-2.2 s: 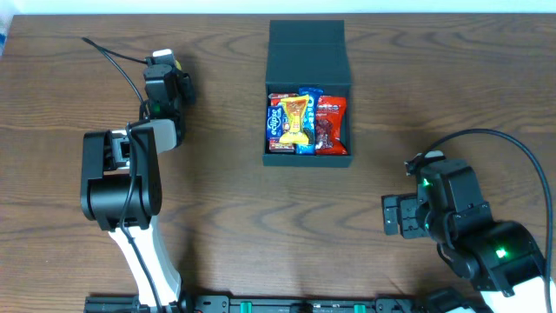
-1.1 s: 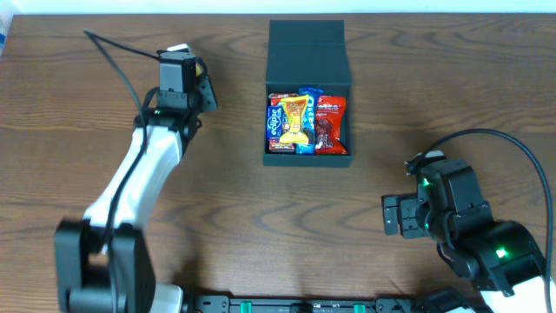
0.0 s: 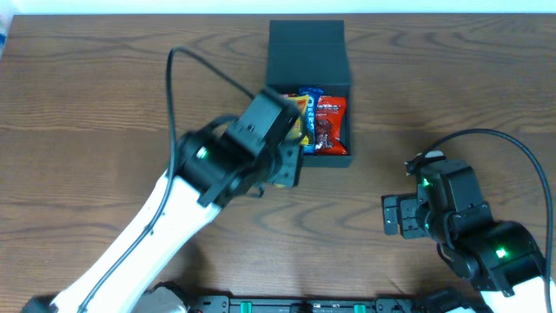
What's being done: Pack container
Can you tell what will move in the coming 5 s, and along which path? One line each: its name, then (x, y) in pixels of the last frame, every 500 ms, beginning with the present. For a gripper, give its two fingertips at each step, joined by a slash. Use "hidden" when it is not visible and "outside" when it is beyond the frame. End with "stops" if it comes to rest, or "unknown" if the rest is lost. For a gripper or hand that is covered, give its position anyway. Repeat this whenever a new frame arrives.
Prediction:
yellow Mentos bottle: (281, 169) (322, 140) (336, 139) (334, 134) (327, 135) (329, 136) (331, 136) (333, 136) stops
left gripper: (295, 170)/(267, 162) (336, 137)/(309, 132) (350, 136)/(323, 132) (348, 131)/(321, 128) (341, 131)/(314, 129) (343, 131)/(316, 130) (347, 131)/(316, 130) (355, 126)/(316, 123) (363, 120)/(317, 115) (341, 97)/(295, 89) (286, 86)/(237, 76)

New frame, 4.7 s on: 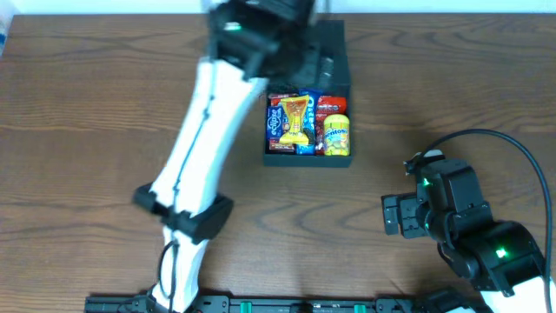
yellow Mentos bottle: (336, 136) (336, 136) (336, 136) (336, 136) (336, 136) (336, 136) (337, 136) (340, 140) (341, 143) stops
dark green box with hinged lid: (308, 96) (308, 96) (308, 96) (308, 96) (308, 96) (308, 96) (310, 96) (321, 97) (330, 93) (331, 101) (324, 123)
left gripper: (325, 83)/(280, 75) (261, 87)/(208, 76) (242, 121)/(195, 114) (247, 92)/(225, 86) (258, 59)/(253, 55) (285, 41)/(281, 37) (295, 50)/(292, 45) (311, 53)/(309, 48) (318, 47)/(315, 43) (319, 48)/(317, 45) (309, 64)/(306, 60)
right gripper: (385, 207)/(392, 207) (383, 205)/(390, 205) (367, 188)/(374, 187) (356, 169)/(363, 168) (346, 157)/(353, 156) (334, 157)/(341, 156) (327, 157)/(334, 156) (327, 157)/(334, 157) (331, 158)/(338, 157) (332, 160)/(339, 159) (329, 163)/(336, 162)

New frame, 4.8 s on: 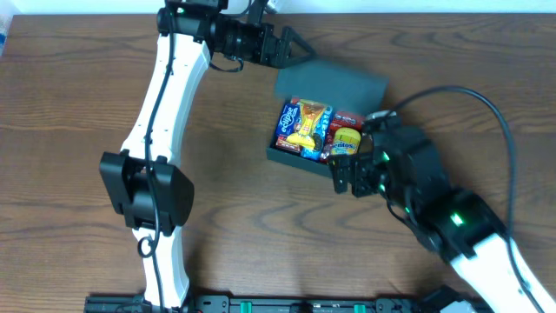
dark green box with hinged lid: (326, 118) (320, 132) stops
left gripper: (316, 56)/(314, 52) (296, 81)/(292, 77) (257, 123)/(251, 120) (243, 165)/(236, 163) (256, 188)/(249, 186) (265, 194)/(258, 191) (274, 199)/(267, 196) (282, 198)/(275, 196) (290, 191)/(283, 188) (297, 184)/(290, 181) (302, 177)/(295, 174)
right gripper: (330, 162)/(337, 161) (326, 165)/(333, 164) (330, 157)/(337, 157) stops

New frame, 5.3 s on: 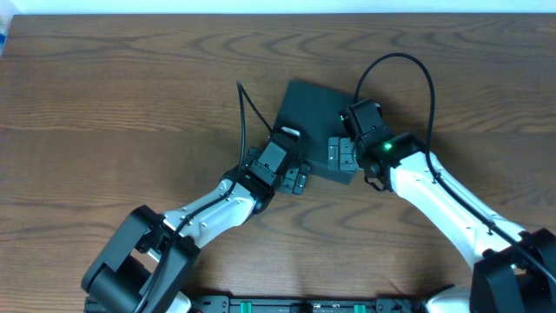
dark green box with hinged lid: (321, 131) (321, 130) (321, 130) (321, 130) (321, 130) (321, 130) (325, 130) (323, 131) (313, 133) (305, 134) (303, 134)
left gripper: (305, 172)/(298, 170) (289, 158)/(282, 156) (267, 140)/(260, 139) (248, 124)/(241, 124) (254, 125)/(247, 125) (261, 128)/(254, 128) (274, 139)/(267, 139) (273, 142)/(266, 142) (266, 138)/(259, 138) (260, 135)/(253, 135) (254, 132)/(247, 132)
right gripper: (330, 153)/(337, 153) (340, 150)/(347, 151) (353, 147)/(360, 148) (365, 142)/(372, 144) (367, 133)/(374, 135) (369, 123)/(376, 126) (371, 116)/(377, 119) (370, 115)/(376, 118) (358, 116)/(364, 118) (350, 117)/(356, 120) (356, 116)/(362, 118)

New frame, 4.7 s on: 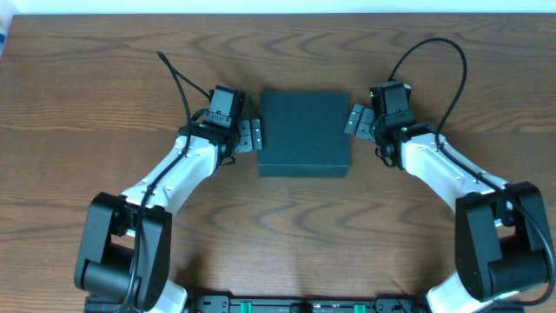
left gripper: (259, 135)/(252, 135) (249, 130)/(243, 130) (224, 160)/(217, 160) (212, 181)/(204, 183) (202, 198)/(194, 201) stops
right gripper: (348, 117)/(354, 120) (362, 115)/(369, 117) (385, 143)/(392, 146) (396, 177)/(402, 181) (405, 208)/(411, 212) (404, 223)/(410, 226) (402, 224)/(407, 228) (392, 231)/(398, 236) (386, 237)/(392, 241) stops

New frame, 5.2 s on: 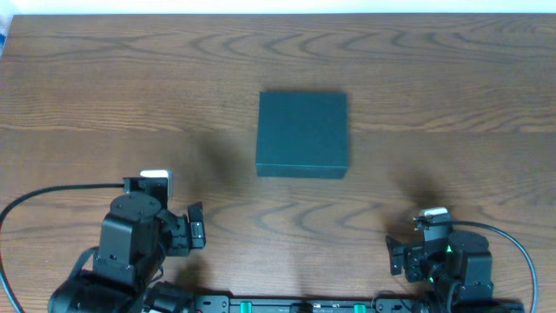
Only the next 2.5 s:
left gripper: (200, 203)/(192, 206) (201, 222)/(194, 226) (202, 230)/(196, 235) stops

